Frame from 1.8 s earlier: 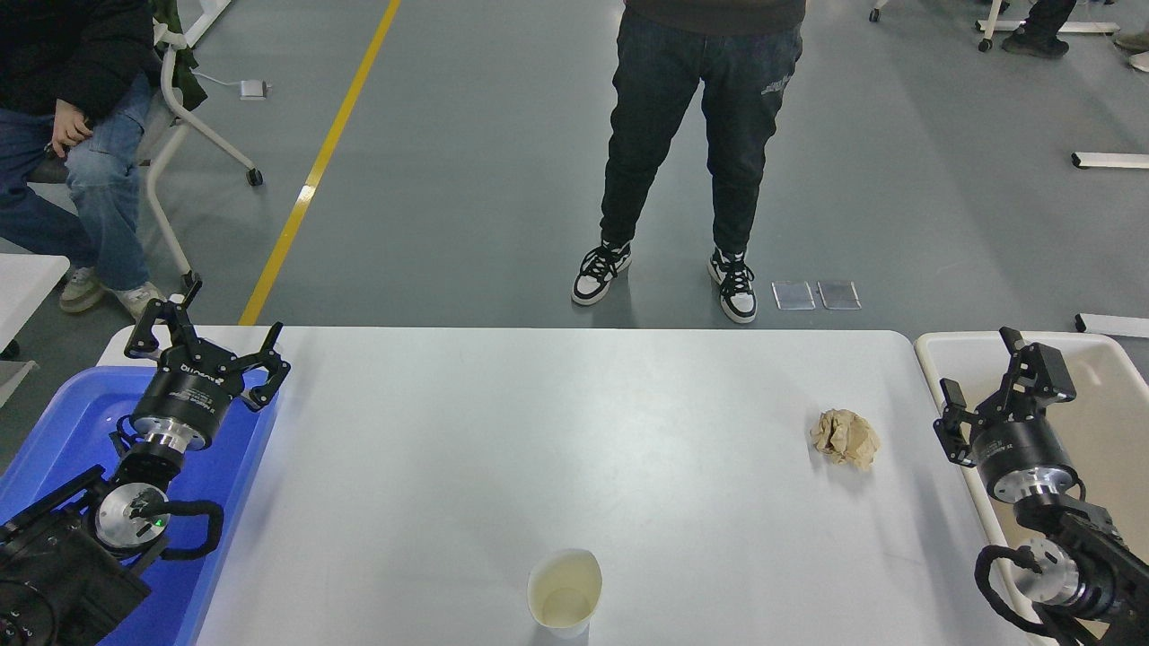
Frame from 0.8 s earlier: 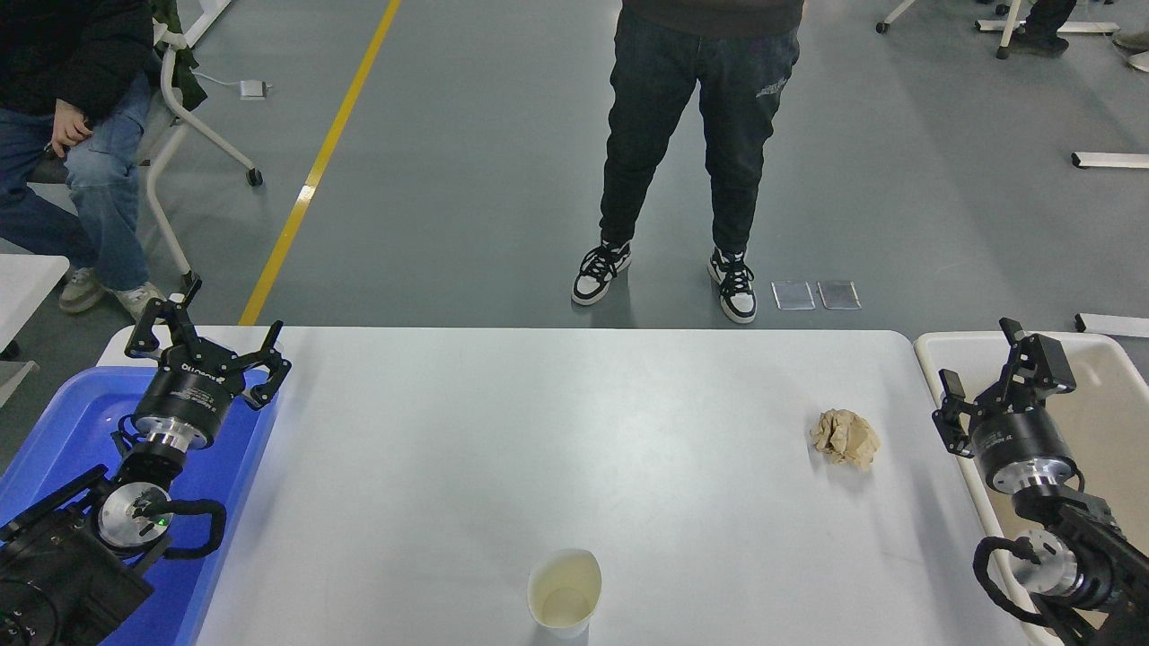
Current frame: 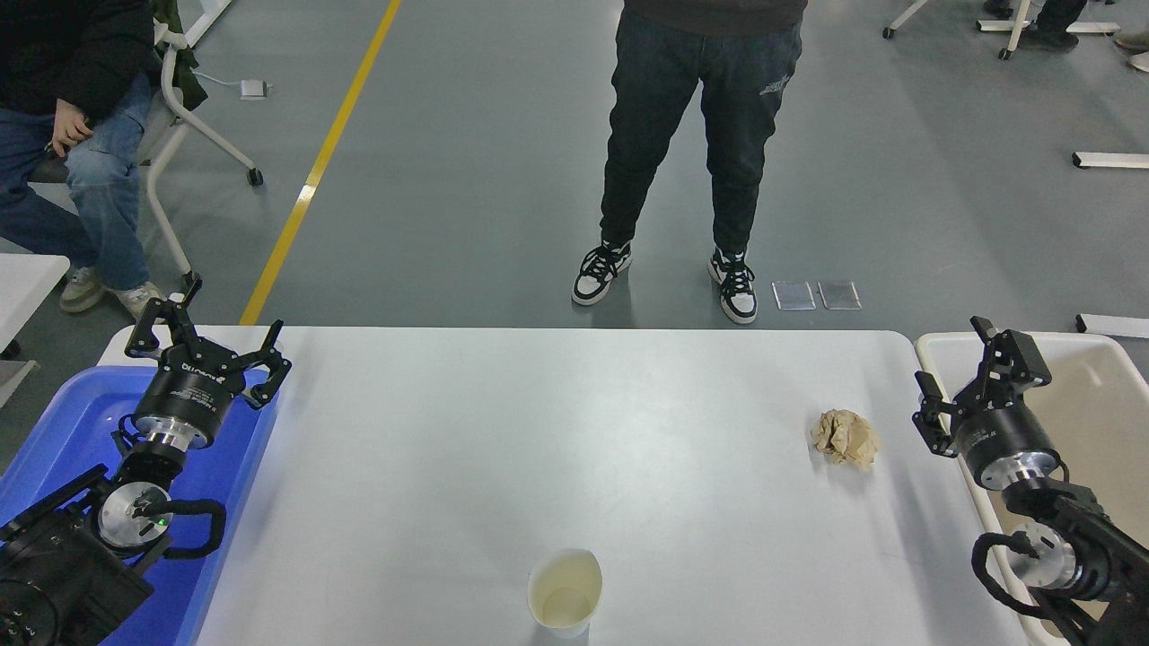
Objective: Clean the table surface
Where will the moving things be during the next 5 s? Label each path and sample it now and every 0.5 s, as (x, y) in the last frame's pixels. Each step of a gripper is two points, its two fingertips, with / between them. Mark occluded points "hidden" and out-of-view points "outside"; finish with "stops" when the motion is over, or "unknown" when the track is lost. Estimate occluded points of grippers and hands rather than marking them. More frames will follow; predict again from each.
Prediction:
white paper cup: (566, 594) (566, 594) (566, 594) (566, 594) (566, 594) (566, 594) (566, 594) (570, 593) (579, 588) (565, 568) (527, 521)
right gripper: (919, 373)/(975, 318) (909, 347)/(954, 277) (828, 340)/(825, 269) (686, 339)/(678, 317) (611, 454)/(600, 440) (588, 540)/(574, 525) (582, 586)/(568, 572) (593, 588)/(580, 574) (598, 583)/(588, 569) (581, 566)/(570, 551) (546, 516)/(535, 500)

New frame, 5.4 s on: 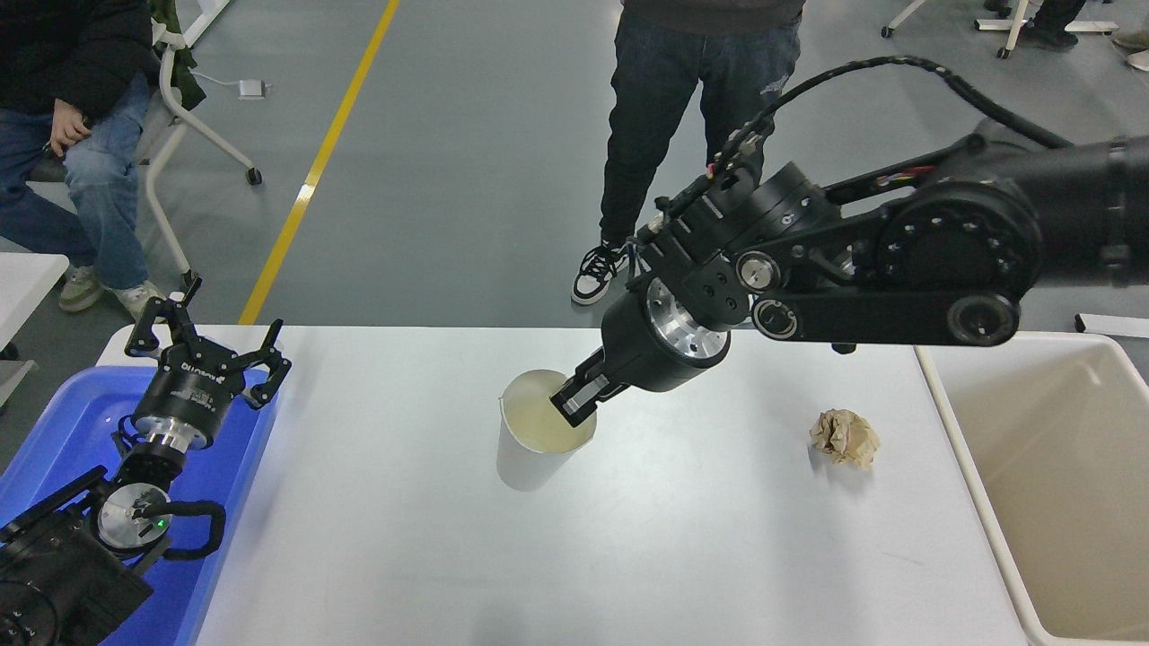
white paper cup: (544, 427) (641, 374) (744, 339) (908, 349) (1071, 382) (1128, 418) (1129, 450) (1120, 458) (1098, 477) (1049, 519) (1007, 552)
right gripper: (569, 422)/(557, 404) (670, 367)/(656, 349) (778, 333)/(763, 316) (939, 345)/(930, 327) (1066, 368)/(1063, 348) outside (1131, 460)/(1129, 442) (1112, 471)/(1110, 453) (1103, 475)/(1102, 457) (1098, 469)/(1097, 449) (1085, 451)/(1086, 432)

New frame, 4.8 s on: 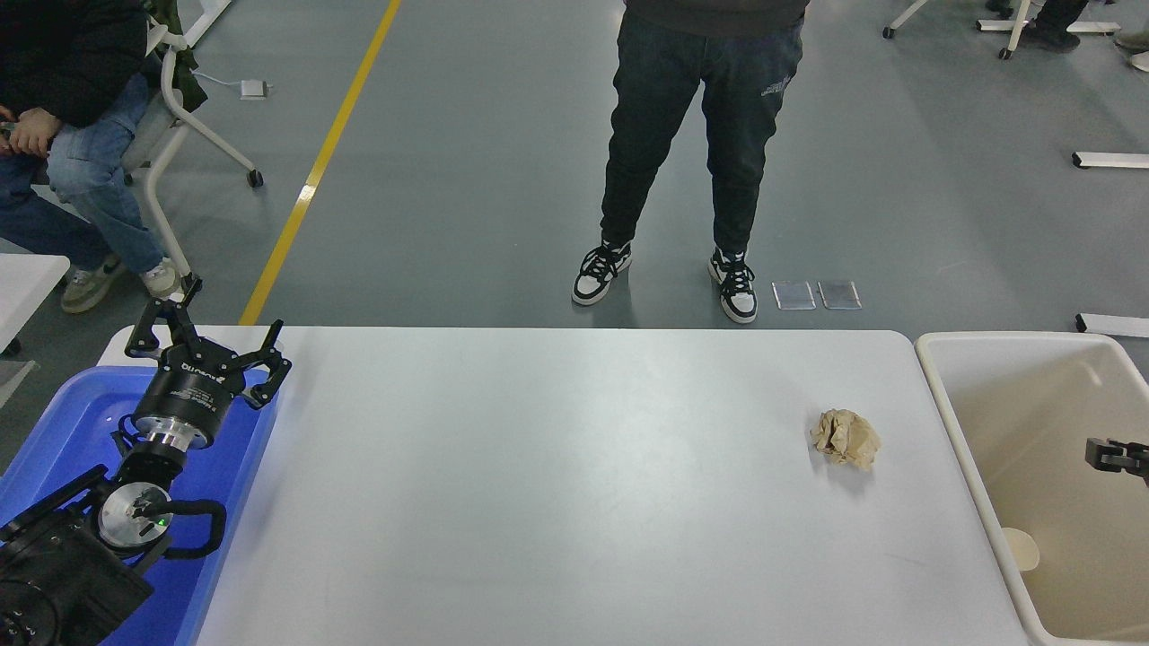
right gripper: (1090, 463)/(1088, 443) (1078, 431)/(1083, 413) (1057, 404)/(1055, 365) (1020, 375)/(1014, 307) (956, 324)/(994, 261) (950, 322)/(1002, 265) (930, 340)/(976, 282) (906, 372)/(905, 307) (906, 371)/(864, 336) (835, 386)/(829, 375) (816, 415)/(809, 404)

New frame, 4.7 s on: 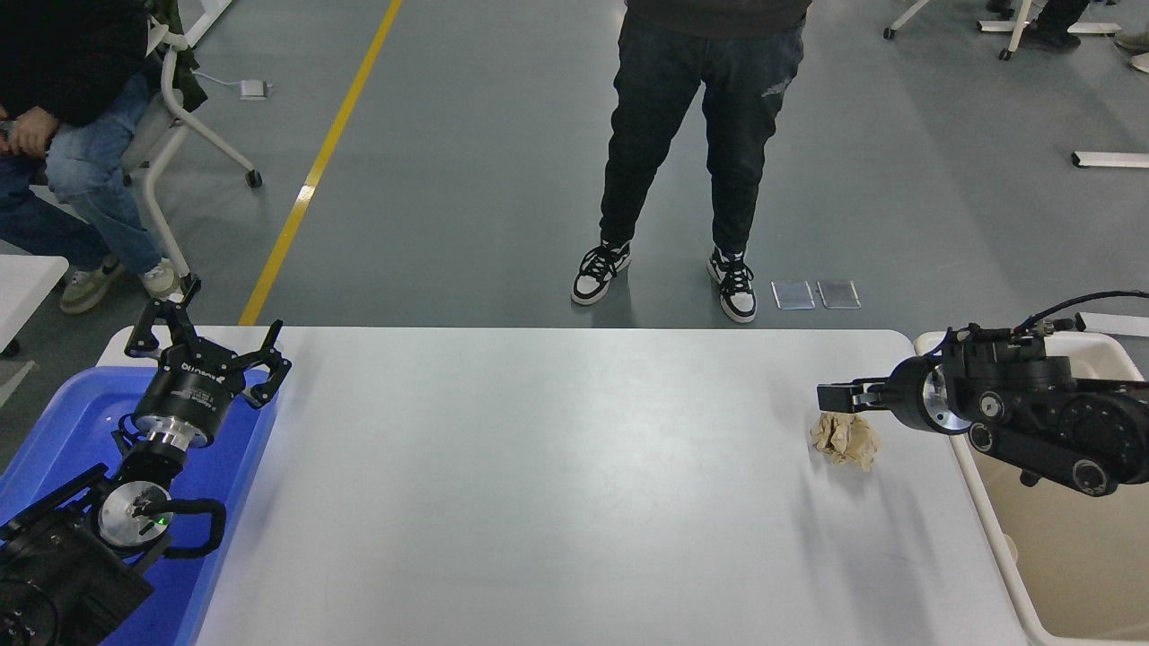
crumpled brown paper ball: (844, 440) (844, 440) (844, 440) (844, 440) (844, 440) (837, 438) (838, 422) (851, 398) (912, 370) (973, 329) (1018, 298)
right gripper: (824, 404)/(819, 391) (810, 425)/(801, 414) (806, 431)/(793, 431) (808, 429)/(792, 438) (808, 431)/(795, 440) (807, 436)/(802, 449) (812, 422)/(809, 435) (829, 397)/(826, 408) (887, 364)/(883, 373) (944, 321)/(939, 330) (987, 288)/(981, 297)

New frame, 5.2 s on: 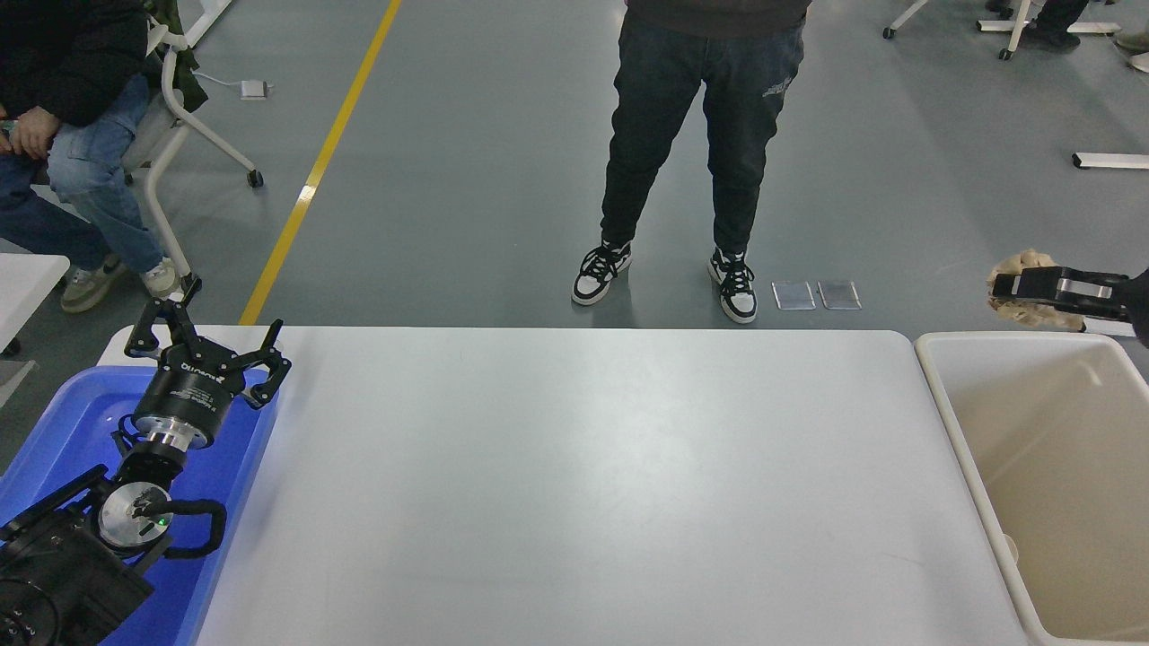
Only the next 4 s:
crumpled brown paper ball: (1032, 291) (1141, 330) (1124, 413) (1108, 450) (1096, 464) (1090, 468) hidden hidden hidden
right gripper: (1000, 280)/(995, 289) (1128, 314)/(1124, 323) (1112, 388)/(1105, 395) (1110, 421)/(1098, 430) (1105, 432)/(1091, 439) (1095, 435)/(1087, 423) (1080, 436)/(1095, 384) (1007, 379)/(1051, 314) (930, 337)/(989, 279)

